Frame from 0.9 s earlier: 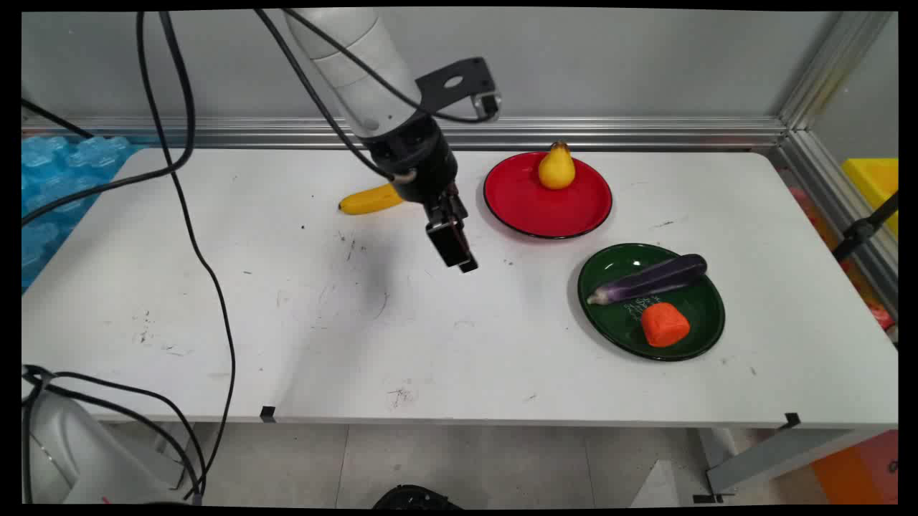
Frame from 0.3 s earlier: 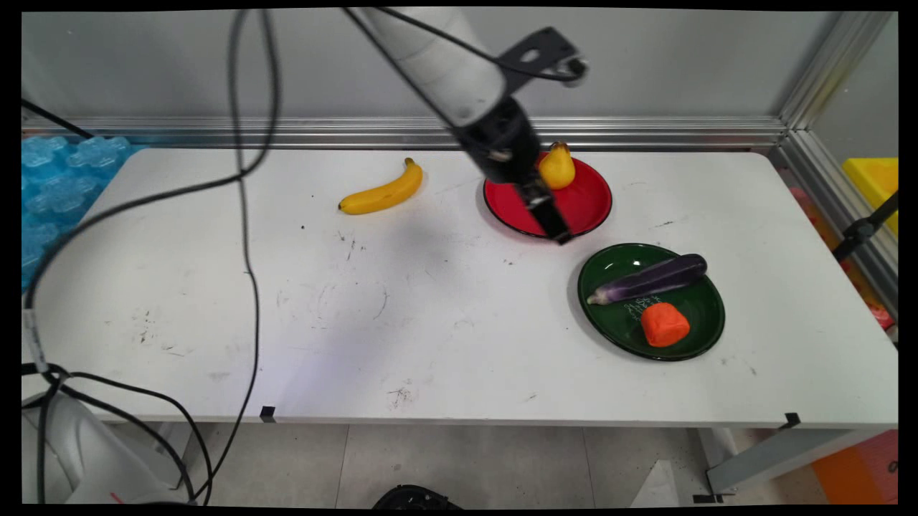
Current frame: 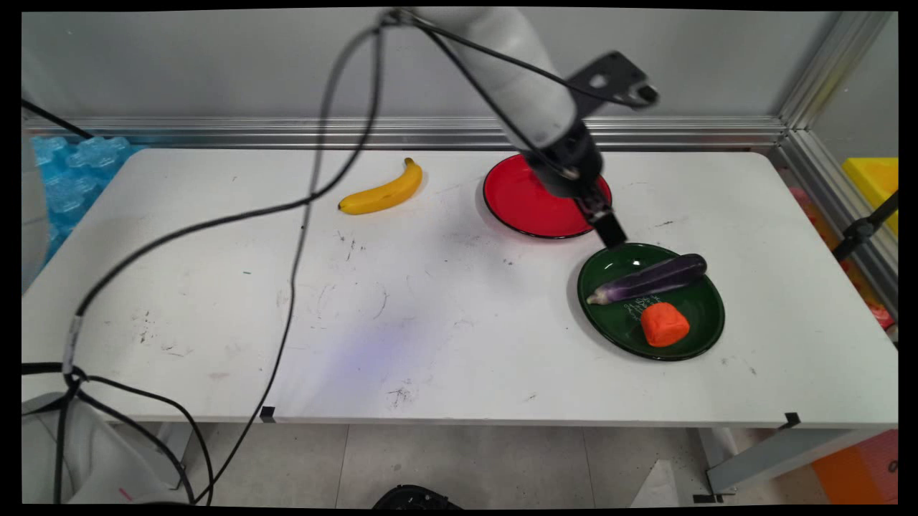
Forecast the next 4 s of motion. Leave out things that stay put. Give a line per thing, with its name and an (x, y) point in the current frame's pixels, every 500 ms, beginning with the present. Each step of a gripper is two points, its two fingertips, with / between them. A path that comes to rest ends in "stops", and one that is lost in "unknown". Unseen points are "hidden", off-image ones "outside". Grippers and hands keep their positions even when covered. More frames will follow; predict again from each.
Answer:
purple eggplant: (651, 280) (651, 280) (651, 280) (653, 281) (648, 262) (595, 238) (554, 242) (527, 258) (499, 275)
robot gripper: (615, 242)/(611, 242) (658, 276)/(642, 265) (675, 294)/(654, 273) (671, 291)/(659, 273) (663, 272)/(654, 256) (609, 253)/(603, 237) (566, 258)/(562, 241) (537, 276)/(534, 255) (508, 293)/(507, 270)

